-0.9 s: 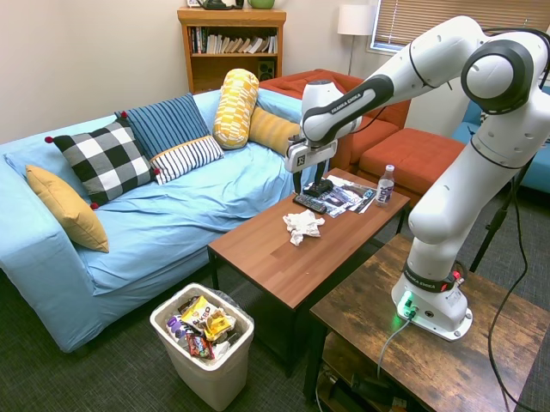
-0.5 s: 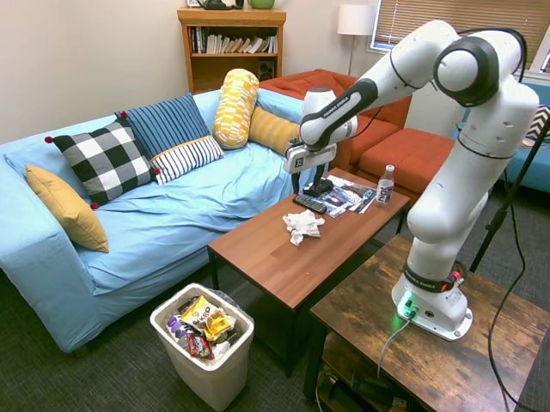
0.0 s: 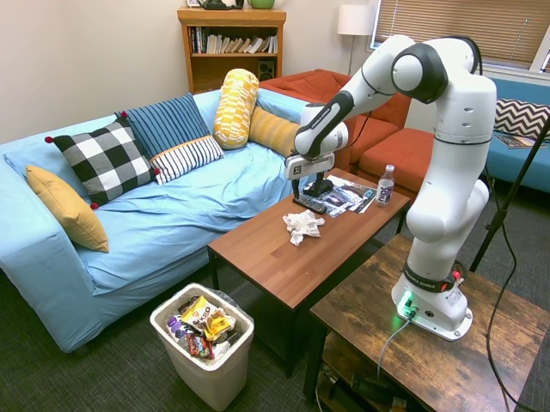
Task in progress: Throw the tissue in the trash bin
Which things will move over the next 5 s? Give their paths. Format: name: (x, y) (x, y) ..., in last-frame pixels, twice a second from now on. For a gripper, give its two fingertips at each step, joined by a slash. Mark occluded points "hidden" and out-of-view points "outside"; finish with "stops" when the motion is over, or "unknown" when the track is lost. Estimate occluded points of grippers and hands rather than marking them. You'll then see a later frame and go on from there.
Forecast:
crumpled white tissue: (303, 226) (303, 226) (303, 226) (303, 226) (303, 227) (303, 225) (292, 221) (271, 238) (245, 268) (218, 299) (211, 312)
robot gripper with black fingers: (297, 199)/(318, 191) (291, 214)/(310, 207) (292, 227)/(310, 221) (293, 230)/(310, 225) (295, 231)/(306, 225) (299, 227)/(304, 223) (291, 222)/(295, 219) (269, 237)/(273, 234) (241, 267)/(245, 263) (213, 296)/(217, 292) (204, 308)/(209, 303)

